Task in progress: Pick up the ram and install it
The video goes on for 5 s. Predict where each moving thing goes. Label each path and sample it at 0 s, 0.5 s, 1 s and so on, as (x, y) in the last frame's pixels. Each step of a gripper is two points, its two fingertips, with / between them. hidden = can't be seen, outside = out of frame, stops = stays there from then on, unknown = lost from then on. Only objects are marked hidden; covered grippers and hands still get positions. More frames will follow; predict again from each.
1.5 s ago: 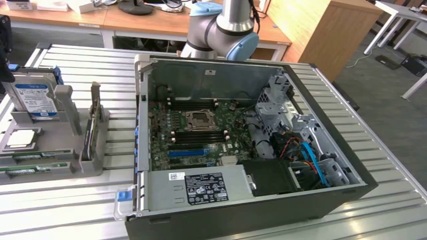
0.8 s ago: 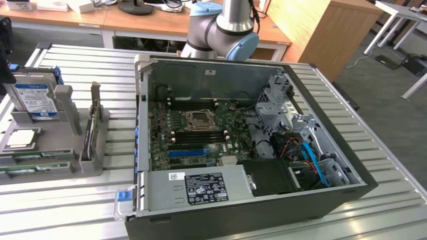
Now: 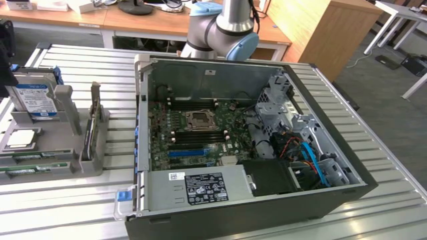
black two-finger gripper: (11, 85)/(2, 97) (12, 87)/(3, 98) (13, 89)/(5, 100) (14, 91)/(6, 102) (15, 93)/(7, 105) (17, 95)/(9, 106) (18, 97)/(10, 108) (19, 98)/(11, 110) (20, 100)/(12, 112) (21, 102)/(13, 114) (22, 104)/(14, 116)

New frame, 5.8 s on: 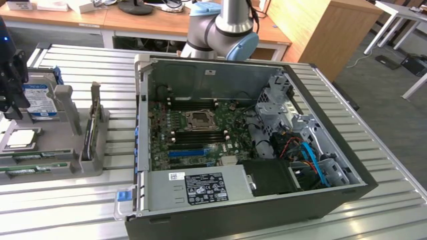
black two-finger gripper: (23, 107)/(15, 119) (24, 109)/(16, 120) (25, 110)/(17, 122) (26, 112)/(18, 123) (25, 114)/(18, 125) (24, 115)/(17, 127) (23, 117)/(16, 128) (22, 118)/(14, 130) (21, 120)/(13, 132) (19, 123)/(11, 135) (18, 125)/(9, 138)

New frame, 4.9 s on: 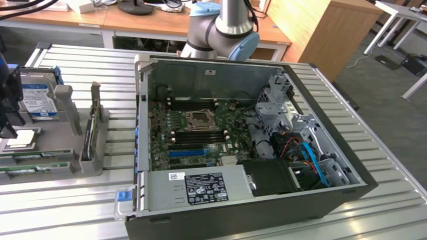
black two-finger gripper: (18, 125)/(9, 137) (17, 127)/(8, 139) (16, 129)/(7, 142) (16, 131)/(7, 144) (16, 133)/(8, 145) (17, 134)/(9, 147) (18, 135)/(10, 149) (19, 137)/(11, 150) (19, 138)/(12, 151) stops

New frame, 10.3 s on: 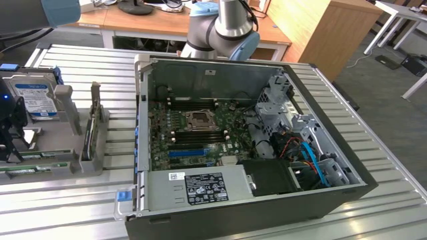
black two-finger gripper: (22, 148)/(15, 161) (23, 149)/(16, 163) (24, 150)/(17, 164) (25, 151)/(17, 165) (25, 151)/(17, 165) (24, 153)/(17, 166) (25, 154)/(17, 168) (25, 155)/(19, 169) (26, 156)/(19, 170) stops

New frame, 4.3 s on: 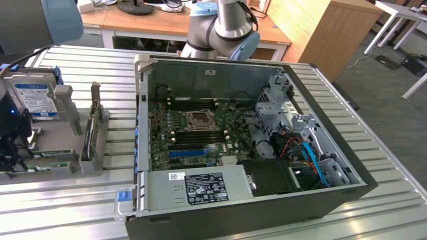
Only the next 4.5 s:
black two-finger gripper: (26, 157)/(19, 171) (27, 158)/(20, 172) (27, 159)/(21, 172) (28, 159)/(21, 172) (29, 159)/(22, 173) (31, 159)/(25, 173) (32, 159)/(26, 173) (33, 159)/(27, 173) (35, 159)/(29, 172) (37, 159)/(31, 172)

